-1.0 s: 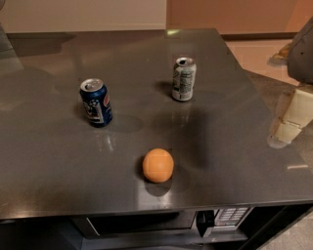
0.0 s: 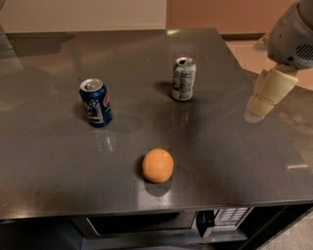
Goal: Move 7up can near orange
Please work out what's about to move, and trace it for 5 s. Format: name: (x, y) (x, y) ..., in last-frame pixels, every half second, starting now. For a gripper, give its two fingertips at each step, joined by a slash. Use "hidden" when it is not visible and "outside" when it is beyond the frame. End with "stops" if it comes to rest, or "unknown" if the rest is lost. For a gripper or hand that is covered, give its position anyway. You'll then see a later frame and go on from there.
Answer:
white and green 7up can: (184, 79) (184, 79) (184, 79) (184, 79) (184, 79) (184, 79) (184, 79) (184, 79) (184, 80) (186, 88) (188, 100)
robot gripper: (251, 118)/(255, 47) (224, 104)/(233, 43) (205, 95)/(217, 45) (193, 90)/(206, 49) (187, 87)/(199, 54) (182, 89)/(193, 55) (179, 86)/(187, 60) (179, 82)/(183, 65) (179, 82)/(184, 65) (184, 91)/(187, 73) (186, 104)/(188, 83)

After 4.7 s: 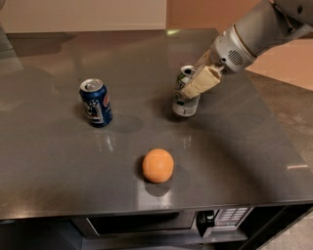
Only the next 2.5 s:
white and green 7up can: (187, 91) (188, 104) (189, 116) (187, 125) (188, 132) (188, 135)
robot gripper: (185, 94)/(188, 76) (187, 108)/(189, 87) (189, 122)/(189, 98) (190, 132)/(186, 105) (190, 138)/(185, 111) (189, 142)/(185, 114)

